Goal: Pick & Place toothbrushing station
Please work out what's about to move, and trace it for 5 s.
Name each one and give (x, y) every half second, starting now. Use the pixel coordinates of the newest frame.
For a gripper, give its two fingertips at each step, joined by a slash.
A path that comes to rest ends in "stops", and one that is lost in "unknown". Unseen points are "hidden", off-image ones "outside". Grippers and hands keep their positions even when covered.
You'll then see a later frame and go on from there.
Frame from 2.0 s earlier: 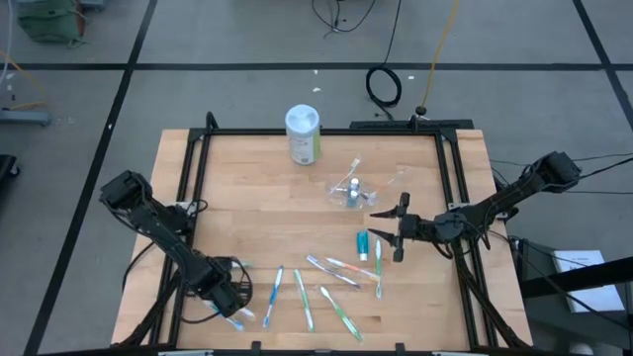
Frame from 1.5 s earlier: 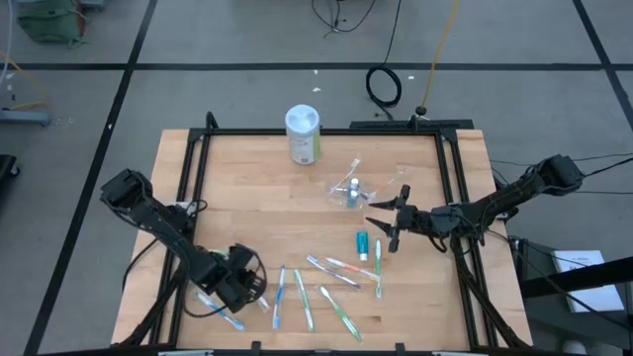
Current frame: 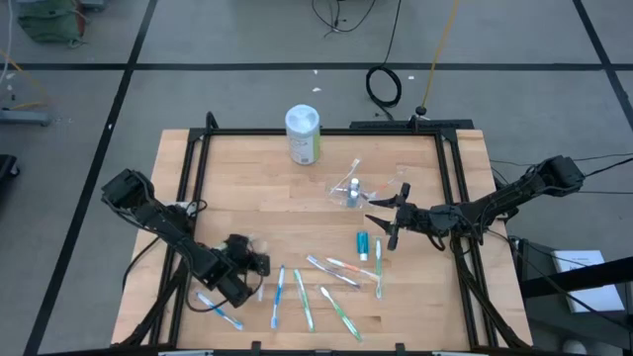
white and pink toothbrush: (261, 275) (304, 231) (330, 185) (335, 178) (336, 184) (338, 184) stops
robot's left gripper: (265, 253)/(266, 253) (318, 221)/(319, 222) (337, 173)/(337, 174) (340, 165)/(341, 166) (339, 174)/(341, 177) (338, 175)/(342, 183) (322, 175)/(328, 186) (310, 191)/(314, 204) stops
robot's right gripper: (366, 214)/(369, 202) (365, 225)/(367, 214) (370, 251)/(369, 241) (368, 254)/(368, 244) (368, 254)/(367, 244) (368, 254)/(368, 244) (366, 251)/(366, 240) (350, 267)/(350, 256) (376, 286)/(372, 275) (380, 281)/(377, 272) (383, 291)/(377, 284)

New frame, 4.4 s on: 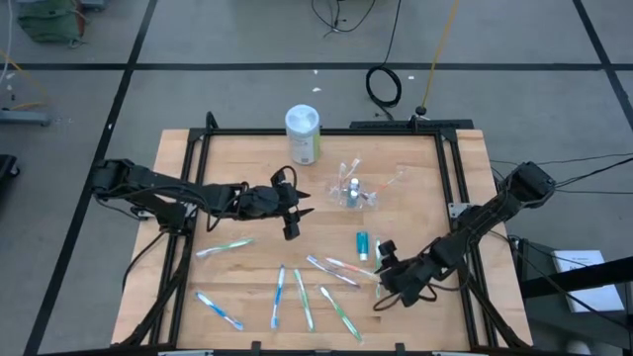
robot's left gripper: (311, 195)/(314, 208) (311, 195)/(315, 208) (311, 194)/(315, 207) (311, 194)/(315, 207) (311, 195)/(315, 207) (311, 195)/(315, 208) (312, 197)/(315, 210) (337, 237)/(334, 250) (354, 261)/(351, 274) (353, 260)/(352, 265) (345, 263)/(345, 263)
robot's right gripper: (379, 283)/(376, 274) (382, 291)/(376, 284) (383, 290)/(377, 284) (375, 296)/(369, 290) (373, 300)/(369, 296) (367, 294)/(366, 294) (364, 286)/(364, 286) (362, 276)/(362, 276) stops

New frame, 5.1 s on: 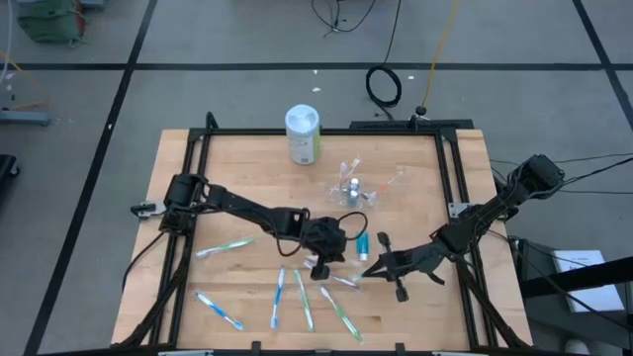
green and white toothbrush: (368, 271) (371, 242) (374, 213) (377, 184) (371, 179) (374, 187) (373, 193) (368, 193) (363, 192) stops
orange and white toothbrush: (339, 261) (334, 258) (329, 255) (324, 252) stops
robot's left gripper: (343, 261)/(343, 261) (335, 250)/(334, 252) (340, 242)/(339, 252) (340, 242)/(340, 252) (345, 242)/(344, 251) (345, 241)/(344, 251) (345, 242)/(344, 251) (344, 242)/(344, 251) (343, 250)/(342, 260) stops
robot's right gripper: (363, 276)/(363, 276) (361, 236)/(361, 236) (364, 190)/(364, 190) (376, 173)/(376, 173) (370, 170)/(370, 170) (376, 180)/(376, 180) (378, 189)/(378, 189) (373, 196)/(378, 191) (370, 229)/(373, 219) (371, 252)/(370, 241) (371, 251)/(371, 240)

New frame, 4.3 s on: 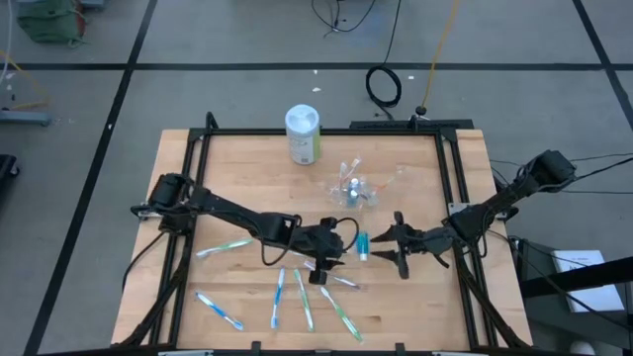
orange and white toothbrush: (321, 252) (322, 252) (322, 252) (322, 252) (322, 252) (320, 250) (318, 242) (339, 211) (352, 190) (345, 177) (341, 176)
robot's left gripper: (346, 252)/(344, 262) (346, 253)/(344, 264) (347, 252)/(345, 263) (340, 250)/(340, 259) (338, 248)/(338, 258) (334, 242)/(334, 251) (333, 239)/(333, 240) (353, 216)/(353, 216) (377, 184)/(377, 184) (347, 167)/(347, 167) (346, 167)/(346, 167)

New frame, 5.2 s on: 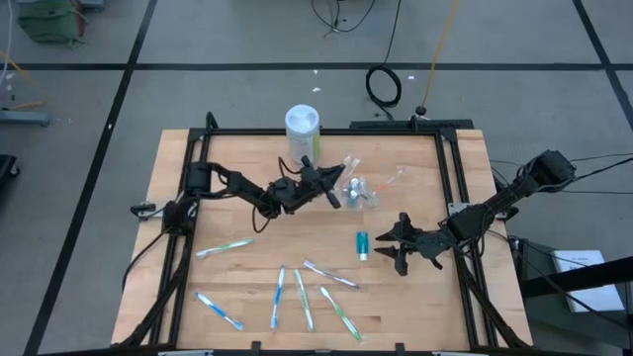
robot's left gripper: (345, 167)/(345, 167) (337, 173)/(337, 173) (333, 171)/(340, 176) (328, 174)/(336, 183) (329, 176)/(336, 186) (327, 176)/(335, 186) (327, 175)/(334, 185) (326, 176)/(334, 185) (330, 180)/(337, 190) stops
robot's right gripper: (374, 249)/(376, 240) (374, 249)/(376, 240) (374, 249)/(376, 240) (371, 256)/(370, 246) (364, 271)/(361, 260) (370, 261)/(364, 251) (372, 268)/(362, 260) (369, 261)/(360, 256) (367, 253)/(358, 249) (367, 250)/(358, 246) (361, 253)/(357, 250)

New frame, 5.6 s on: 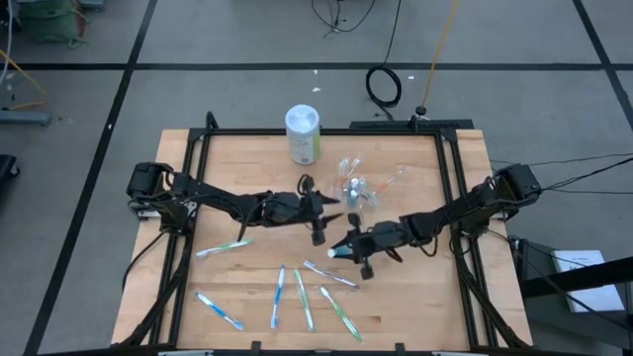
white and pink toothbrush: (340, 182) (340, 182) (340, 182) (340, 182) (340, 182) (340, 182) (340, 182) (340, 182) (340, 182) (337, 180) (328, 176)
teal toothpaste tube: (341, 251) (346, 250) (350, 252) (350, 255) (346, 254) (342, 254) (340, 258) (344, 222) (347, 192) stops
robot's left gripper: (340, 201)/(343, 213) (343, 244)/(340, 257) (335, 242)/(331, 255) (332, 262)/(327, 274) (341, 254)/(336, 264) (341, 252)/(337, 259) (339, 257)/(336, 262) (335, 227)/(332, 233) (347, 191)/(344, 196) (344, 189)/(339, 191) (339, 198)/(333, 198)
robot's right gripper: (333, 256)/(332, 249) (339, 255)/(339, 248) (340, 255)/(340, 248) (340, 260)/(339, 254) (338, 259)/(338, 252) (336, 258)/(335, 252) (337, 263)/(336, 254) (358, 259)/(358, 248) stops

